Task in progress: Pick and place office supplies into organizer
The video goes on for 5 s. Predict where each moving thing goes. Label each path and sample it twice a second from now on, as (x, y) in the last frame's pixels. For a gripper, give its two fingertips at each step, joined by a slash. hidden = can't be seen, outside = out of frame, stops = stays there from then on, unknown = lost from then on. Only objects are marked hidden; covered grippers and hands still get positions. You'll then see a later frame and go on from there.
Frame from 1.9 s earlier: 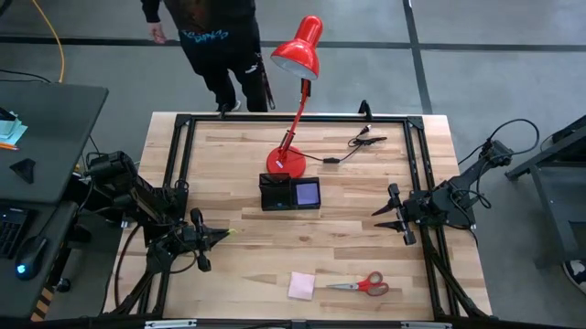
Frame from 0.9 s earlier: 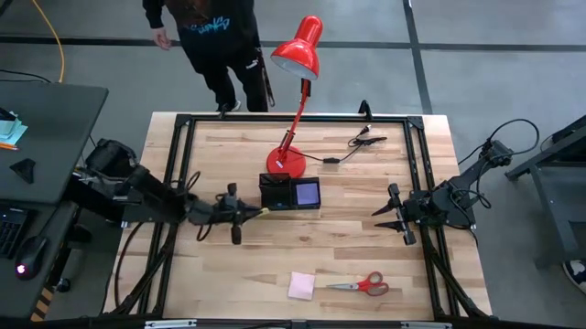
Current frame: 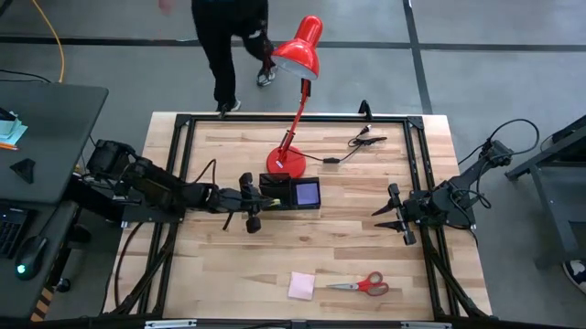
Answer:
robot's left gripper: (273, 200)/(273, 201) (271, 197)/(271, 198) (271, 196)/(272, 200) (277, 208)/(277, 214) (267, 217)/(265, 223) (254, 218)/(253, 223) (258, 224)/(256, 229) (279, 238)/(274, 254) (296, 249)/(290, 274) (300, 261)/(294, 287) (303, 267)/(297, 292)

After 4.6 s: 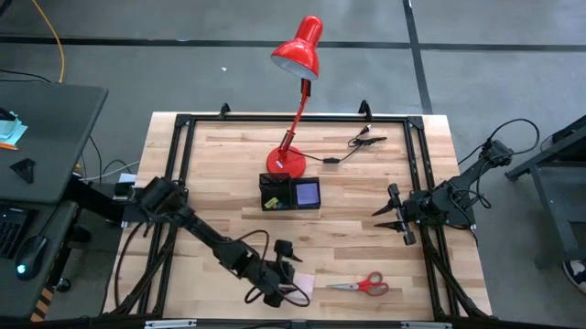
pink sticky note pad: (301, 286) (301, 286) (301, 286) (301, 286) (302, 286) (302, 286) (303, 284) (306, 279) (308, 273) (311, 250) (314, 222)
robot's left gripper: (301, 262)/(296, 288) (303, 267)/(297, 293) (303, 271)/(297, 296) (304, 277)/(298, 304) (305, 280)/(298, 306) (305, 275)/(301, 300) (306, 273)/(303, 298) (305, 277)/(303, 294) (309, 267)/(309, 281) (315, 252)/(316, 266) (318, 224)/(320, 237)

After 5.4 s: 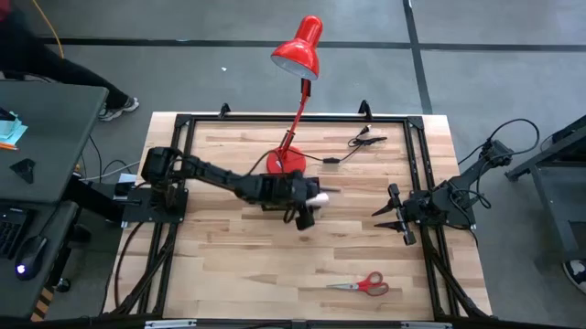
robot's left gripper: (316, 195)/(319, 207) (310, 190)/(312, 201) (307, 185)/(310, 197) (307, 181)/(311, 202) (307, 184)/(313, 206) (311, 204)/(315, 229) (273, 208)/(270, 233) (250, 201)/(247, 225) (239, 190)/(238, 214) (231, 184)/(230, 208) (229, 184)/(228, 207)

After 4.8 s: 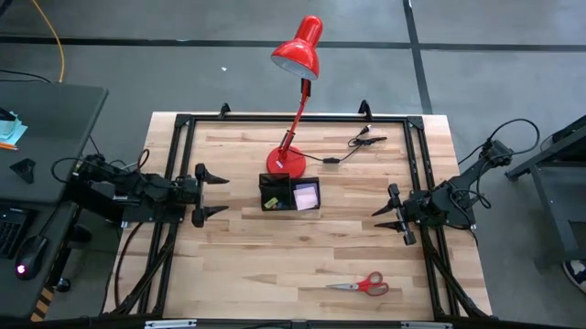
red-handled scissors: (363, 285) (363, 285) (363, 285) (363, 285) (363, 285) (363, 285) (363, 285) (363, 285) (363, 281) (363, 275) (359, 270)
robot's right gripper: (374, 225)/(372, 217) (374, 225)/(372, 217) (374, 228)/(371, 221) (371, 241)/(369, 234) (369, 269)/(368, 261) (377, 288)/(376, 279) (378, 290)/(376, 281) (378, 289)/(377, 280) (380, 284)/(379, 278) (378, 281)/(378, 281) (377, 278)/(376, 277)

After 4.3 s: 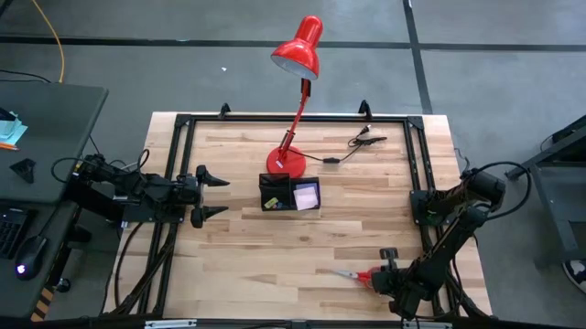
red-handled scissors: (364, 277) (360, 272) (356, 267) (349, 252) (339, 231) (320, 200) (309, 186) (303, 182) (299, 182) stops
robot's right gripper: (379, 283)/(379, 280) (378, 280)/(378, 279) (373, 274)/(373, 273) (364, 262)/(364, 262) (353, 235)/(353, 235) (335, 203)/(335, 203) (327, 183)/(326, 182) (316, 175)/(316, 174) (313, 180)/(313, 179) (311, 180)/(310, 179) (309, 170)/(308, 170)

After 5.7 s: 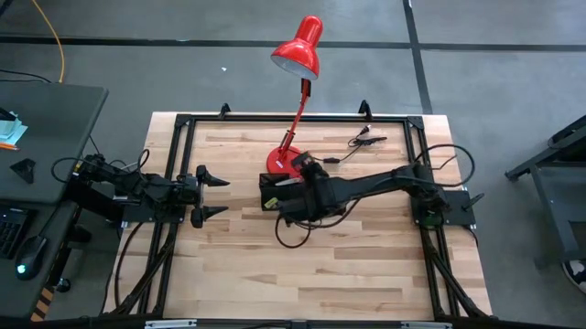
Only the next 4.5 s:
robot's right gripper: (311, 163)/(310, 162) (317, 216)/(317, 215) (304, 249)/(303, 239) (306, 232)/(305, 226) (313, 192)/(314, 181) (315, 191)/(315, 179) (313, 188)/(313, 179) (315, 177)/(315, 168) (315, 177)/(314, 165) (314, 170)/(312, 160)

